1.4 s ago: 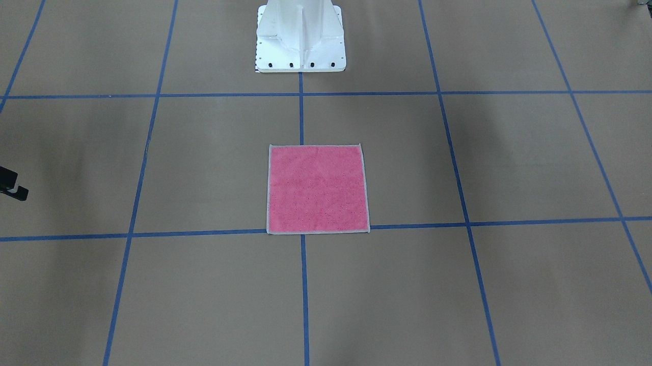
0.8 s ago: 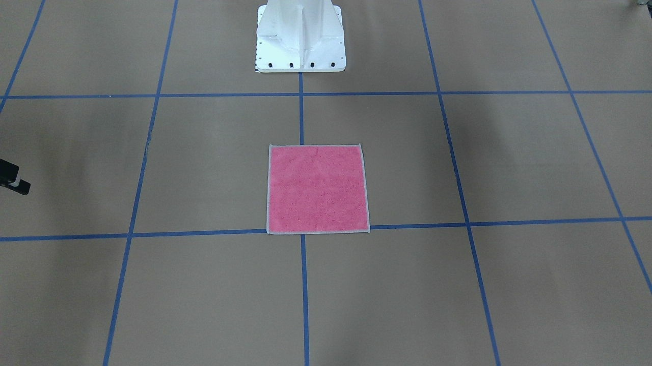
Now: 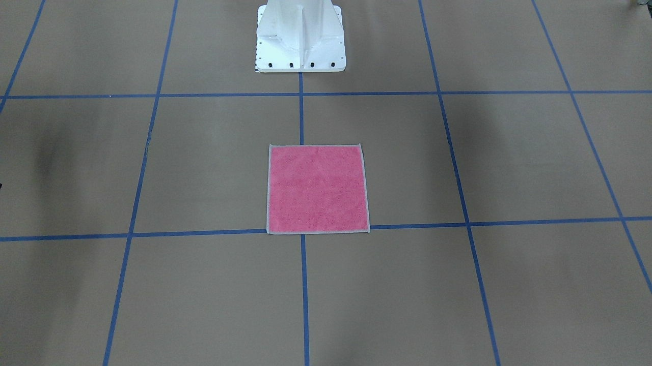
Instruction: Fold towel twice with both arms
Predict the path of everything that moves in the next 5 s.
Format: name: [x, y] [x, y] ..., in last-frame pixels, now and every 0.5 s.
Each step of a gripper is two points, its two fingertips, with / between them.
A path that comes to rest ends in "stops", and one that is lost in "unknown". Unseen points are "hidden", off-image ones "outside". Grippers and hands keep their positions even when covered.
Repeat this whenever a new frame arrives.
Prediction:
robot's left gripper: outside outside outside outside outside outside outside/[622, 151] [621, 152]/[591, 153] [605, 152]/[575, 153] [600, 154]/[570, 155] [598, 154]/[568, 155]
robot's right gripper: outside outside outside outside outside outside outside [80, 148]/[41, 148] [170, 133]/[137, 132] [240, 129]/[210, 122] [276, 136]/[253, 122]

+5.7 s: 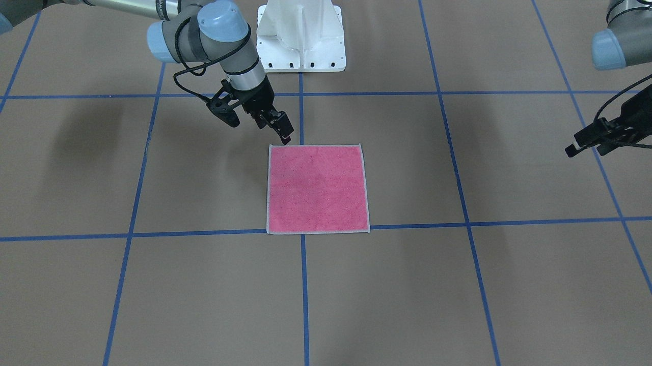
pink and grey towel: [318, 189] [318, 189] [318, 189] [318, 189] [318, 189] [318, 189] [318, 189] [315, 187] [310, 182] [306, 178] [302, 174]
robot's left gripper: [597, 154]/[568, 155] [595, 153]/[565, 154] [593, 152]/[564, 154] [592, 152]/[563, 153] [593, 152]/[563, 153] [593, 152]/[564, 153] [593, 152]/[564, 153] [571, 153]/[542, 156] [499, 159]/[469, 164] [425, 152]/[395, 161] [376, 131]/[349, 140]
robot's right gripper: [287, 142]/[265, 128] [287, 142]/[265, 129] [283, 147]/[265, 134] [280, 150]/[265, 138] [278, 150]/[266, 141] [275, 148]/[271, 144] [273, 146]/[273, 146] [272, 145]/[271, 145] [265, 138]/[265, 138] [257, 135]/[257, 135] [256, 130]/[256, 130]

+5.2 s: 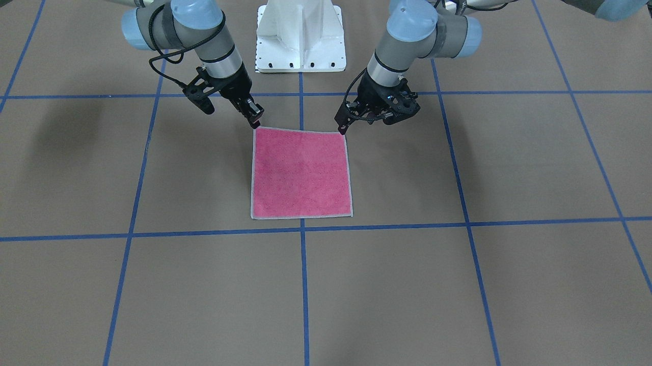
robot's left gripper: [367, 124]/[341, 133] [356, 118]/[333, 125] [352, 118]/[333, 124] [349, 120]/[334, 125] [348, 123]/[336, 127] [345, 125]/[334, 128] stops

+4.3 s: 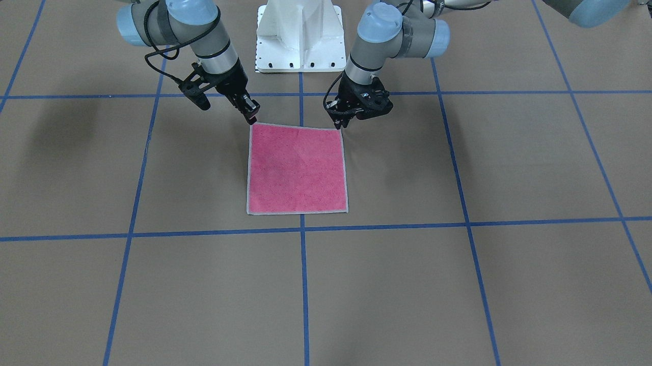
pink and grey towel: [297, 169] [297, 169] [297, 167] [295, 165] [294, 163] [293, 164] [293, 169] [294, 173] [294, 179] stops
robot's left gripper: [342, 127]/[336, 128] [342, 127]/[336, 128] [341, 127]/[337, 129] [334, 126]/[334, 126] [330, 120]/[330, 120] [325, 113]/[325, 113] [326, 131]/[326, 131] [328, 154]/[328, 154] [335, 173]/[334, 173] [337, 184]/[337, 184] [338, 186]/[337, 186]
robot's right gripper: [253, 123]/[253, 123] [253, 123]/[253, 123] [254, 123]/[254, 122] [253, 123]/[253, 123] [254, 119]/[254, 119] [251, 114]/[250, 114] [247, 137]/[247, 137] [249, 161]/[249, 161] [250, 177]/[250, 177] [251, 189]/[251, 188] [255, 192]/[255, 192]

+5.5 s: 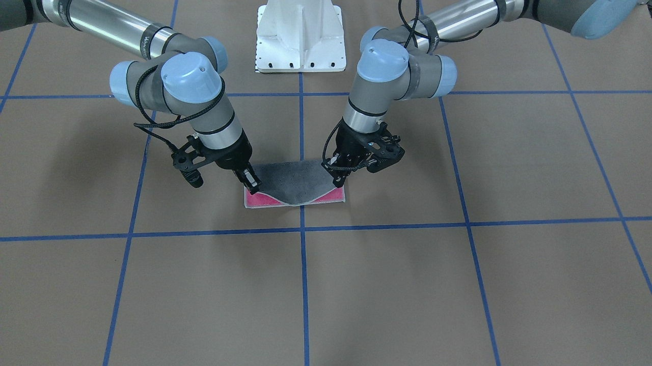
robot's left gripper: [337, 186]/[337, 186] [338, 188]/[338, 188] [339, 189]/[338, 189] [347, 188]/[333, 194] [356, 184]/[329, 197] stops
robot's right gripper: [255, 192]/[255, 192] [254, 186]/[254, 186] [251, 187]/[251, 187] [252, 189]/[250, 186] [253, 194]/[245, 181] [248, 180]/[241, 168] [250, 173]/[244, 162] [250, 173]/[244, 162] [249, 172]/[245, 165] [249, 169]/[249, 169] [257, 157]/[257, 157]

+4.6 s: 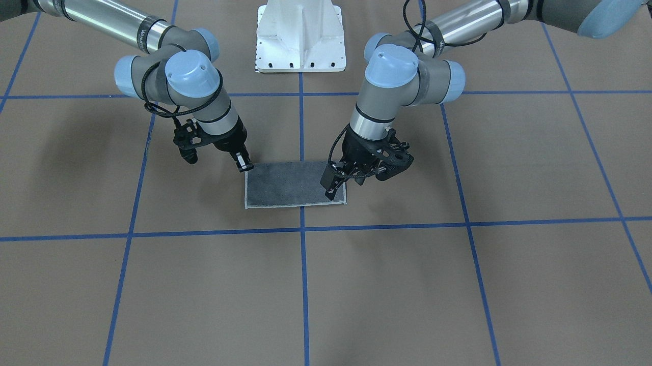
pink and grey towel: [295, 184] [299, 176] [302, 168] [306, 157] [311, 147] [313, 141] stops
robot's left gripper: [357, 185]/[330, 198] [355, 183]/[327, 196] [351, 177]/[323, 189] [348, 166]/[320, 178] [348, 165]/[320, 176] [360, 154]/[334, 165] [356, 124]/[334, 137] [335, 97]/[318, 109] [327, 89]/[313, 101] [324, 93]/[311, 104] [318, 99]/[307, 107]
robot's right gripper: [250, 168]/[250, 168] [262, 150]/[262, 150] [278, 122]/[278, 122] [299, 103]/[299, 103] [307, 99]/[307, 99] [303, 111]/[299, 97] [263, 159]/[253, 131] [240, 189]/[228, 161] stops

